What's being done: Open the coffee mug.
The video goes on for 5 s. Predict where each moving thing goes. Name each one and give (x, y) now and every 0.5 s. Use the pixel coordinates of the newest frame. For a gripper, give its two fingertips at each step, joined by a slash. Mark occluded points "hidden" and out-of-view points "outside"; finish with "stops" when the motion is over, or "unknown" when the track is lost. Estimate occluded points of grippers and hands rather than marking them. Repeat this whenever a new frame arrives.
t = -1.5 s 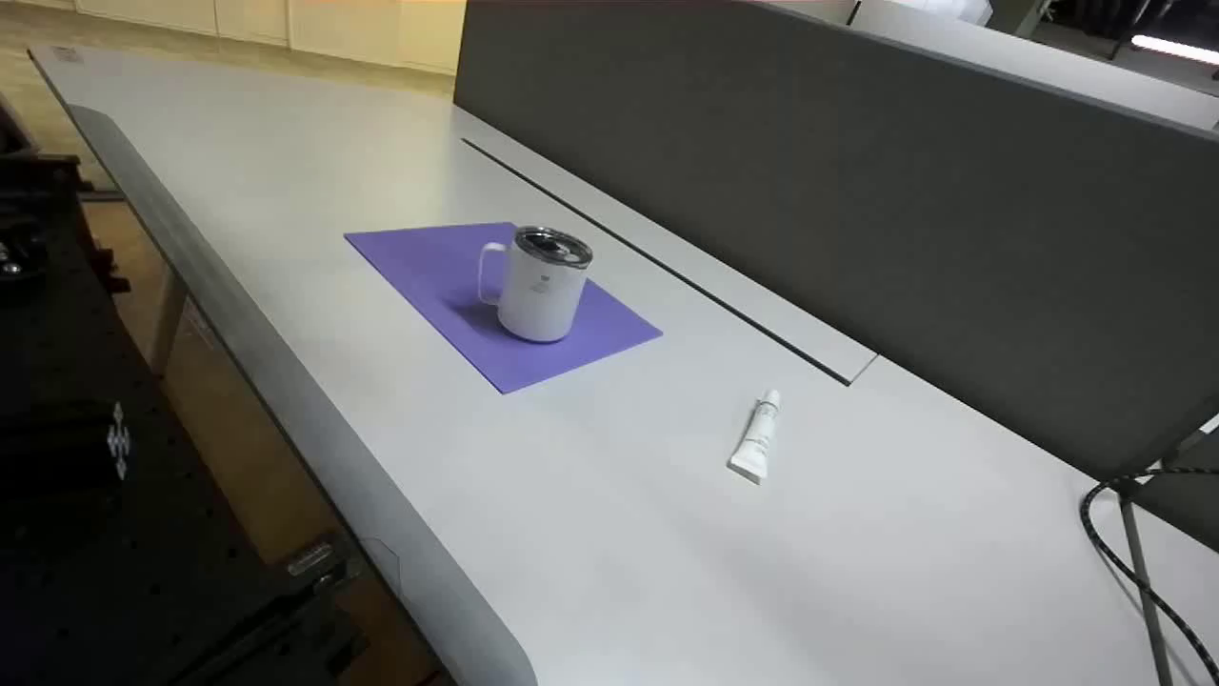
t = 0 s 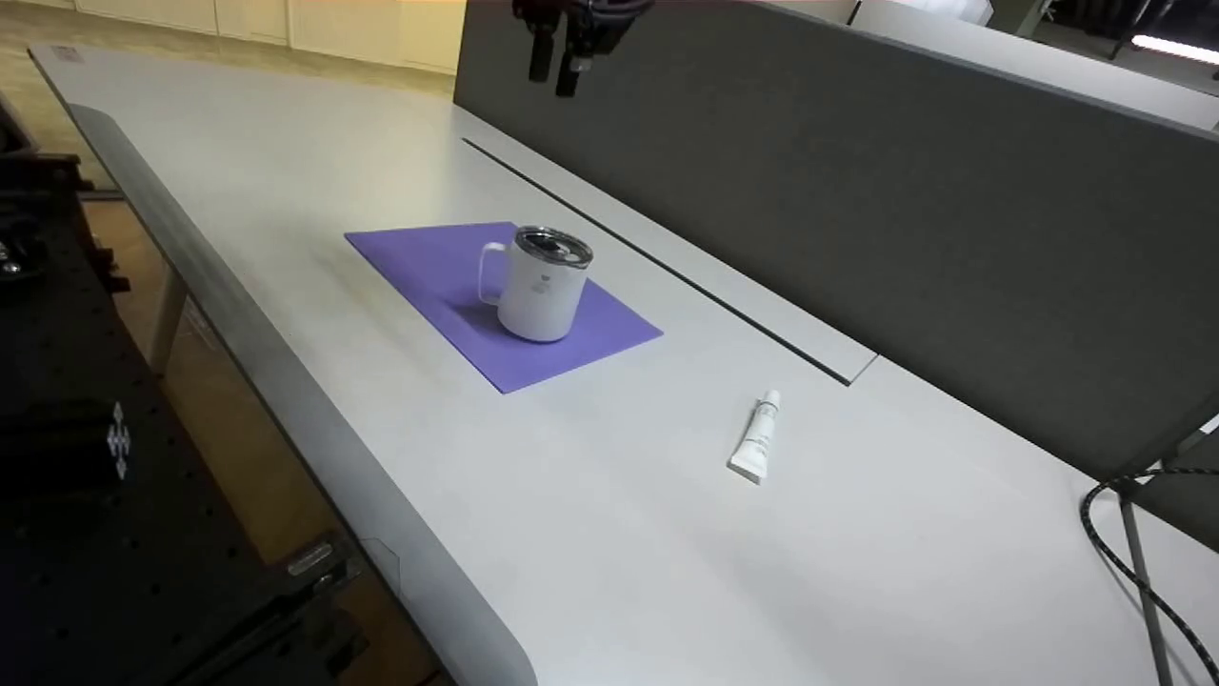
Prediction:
black robot gripper: (537, 80)/(564, 95) (535, 119)/(555, 130) (533, 159)/(547, 165) (535, 193)/(544, 197) (545, 217)/(554, 220) (551, 234)/(558, 238) (545, 240)/(553, 243) stops

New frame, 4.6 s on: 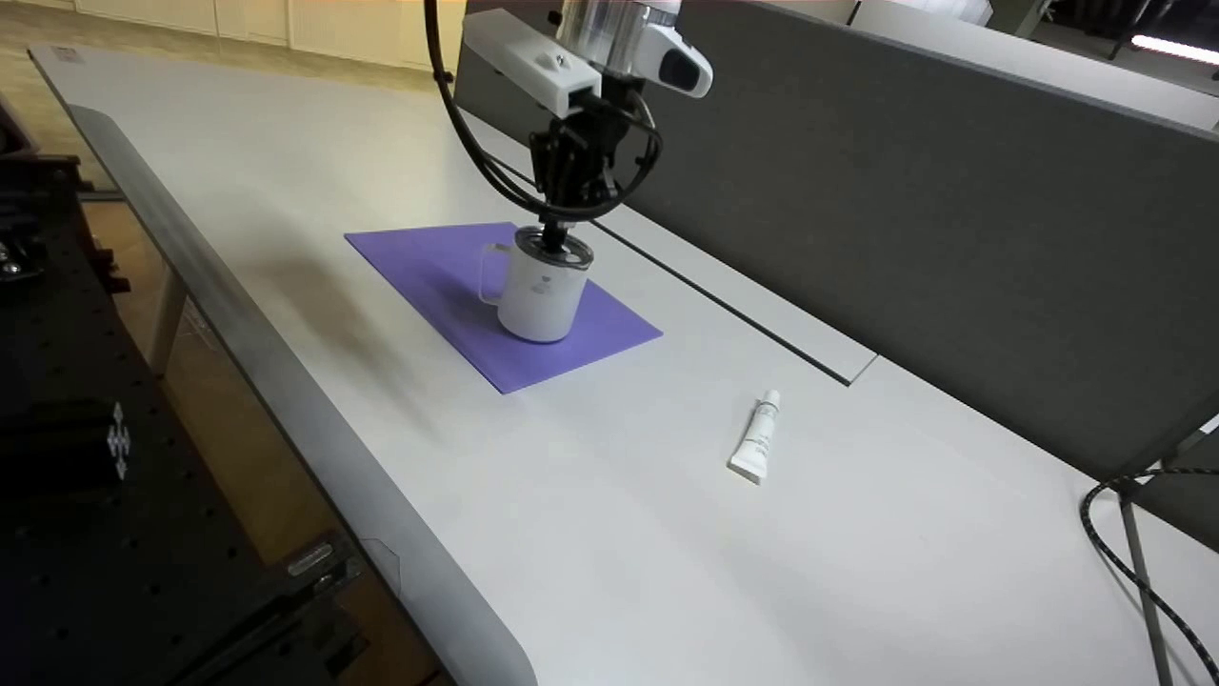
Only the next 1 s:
black robot gripper: (547, 246)/(554, 250) (548, 242)/(556, 246) (566, 187)/(575, 192)

